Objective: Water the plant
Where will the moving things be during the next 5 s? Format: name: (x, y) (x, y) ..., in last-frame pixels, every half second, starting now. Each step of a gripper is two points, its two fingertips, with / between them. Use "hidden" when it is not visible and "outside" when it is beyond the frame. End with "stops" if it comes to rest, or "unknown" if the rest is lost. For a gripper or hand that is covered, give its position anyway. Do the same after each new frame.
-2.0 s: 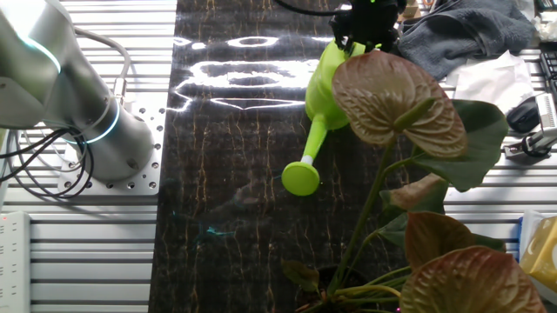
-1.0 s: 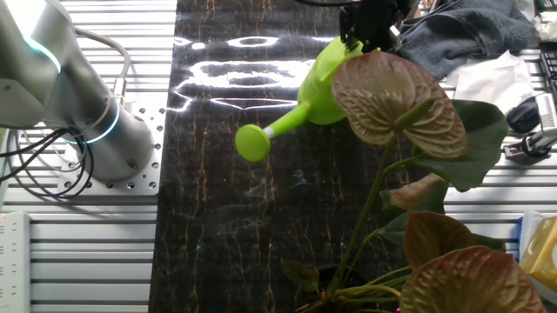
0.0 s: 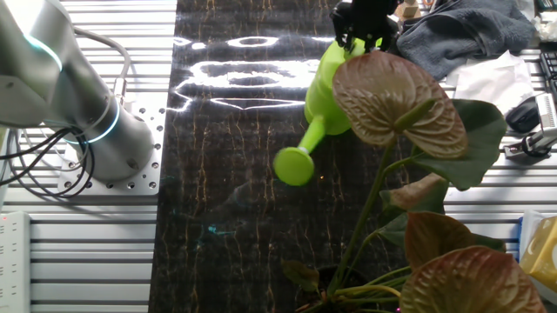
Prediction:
green watering can: (332, 98) (335, 100) (337, 101) (339, 101) (342, 102) (347, 103) (349, 103) (348, 106) (346, 111) (343, 116) (344, 126)
black robot gripper: (349, 55)/(361, 59) (348, 56)/(361, 60) (348, 57)/(361, 59) (348, 57)/(362, 59) (348, 57)/(362, 59) (347, 58)/(361, 58) (347, 60)/(361, 59) (346, 64)/(360, 63) (343, 70)/(357, 70) (341, 77)/(355, 77) (339, 88)/(353, 88)

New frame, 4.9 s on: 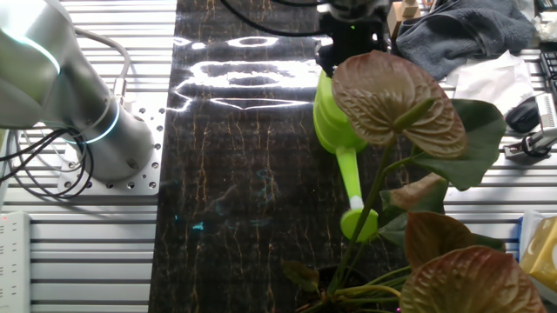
green watering can: (345, 124) (340, 132) (341, 132) (341, 138) (342, 140) (342, 139) stops
black robot gripper: (340, 86)/(354, 86) (336, 95)/(350, 95) (337, 95)/(351, 95) (336, 102)/(350, 102) (336, 105)/(350, 105) (337, 105)/(351, 105) stops

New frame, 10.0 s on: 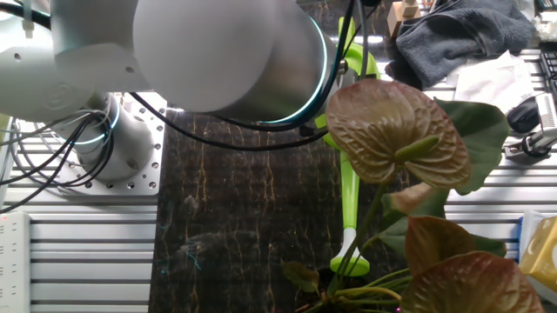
black robot gripper: (342, 98)/(356, 98) (342, 99)/(356, 99) (344, 100)/(358, 100) (344, 101)/(358, 101) (346, 104)/(360, 104) (347, 107)/(361, 107) (347, 108)/(360, 108) (344, 110)/(358, 110) (343, 113)/(357, 113) stops

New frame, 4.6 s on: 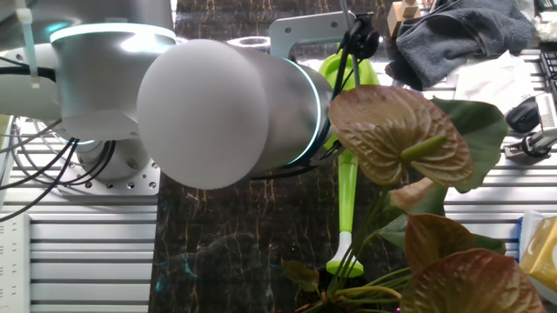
black robot gripper: (344, 116)/(358, 116) (343, 117)/(357, 117) (343, 119)/(357, 119) (343, 120)/(357, 120) (343, 122)/(357, 122) (342, 123)/(356, 123) (342, 125)/(356, 125) (341, 128)/(355, 128) (341, 129)/(354, 129) (341, 128)/(355, 128) (341, 124)/(355, 125)

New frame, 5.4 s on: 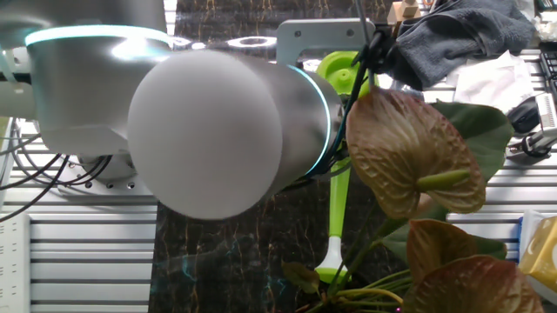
green watering can: (344, 132) (343, 132) (342, 131) (342, 131) (342, 131) (341, 131) (340, 131) (339, 133) (336, 136) stops
black robot gripper: (341, 121)/(355, 122) (339, 115)/(353, 116) (337, 111)/(351, 112) (337, 110)/(351, 111) (336, 109)/(350, 110) (336, 107)/(350, 108) (335, 104)/(349, 105) (333, 104)/(347, 104) (329, 104)/(343, 104) stops

